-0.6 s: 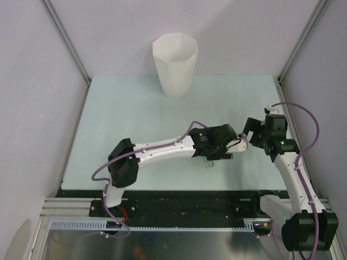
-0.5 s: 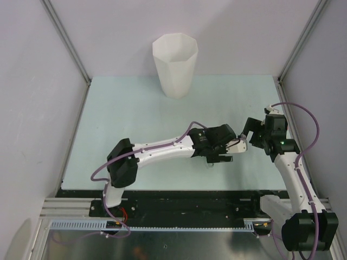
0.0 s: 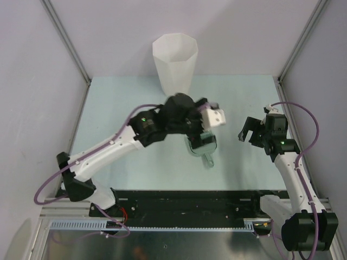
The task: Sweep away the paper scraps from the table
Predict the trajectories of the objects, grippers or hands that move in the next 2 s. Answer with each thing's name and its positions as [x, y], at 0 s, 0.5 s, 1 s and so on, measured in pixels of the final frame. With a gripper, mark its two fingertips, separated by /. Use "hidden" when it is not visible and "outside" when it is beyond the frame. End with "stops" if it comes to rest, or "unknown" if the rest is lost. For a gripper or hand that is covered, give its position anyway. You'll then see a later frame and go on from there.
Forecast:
robot's left gripper: [206, 116]/[212, 139] [142, 119]/[155, 131] [109, 134]/[126, 136] [115, 132]/[132, 134] [114, 126]/[131, 128]
robot's right gripper: [239, 135]/[257, 141] [241, 125]/[258, 131] [245, 132]/[263, 137] [238, 131]/[256, 132] [239, 128]/[257, 130]

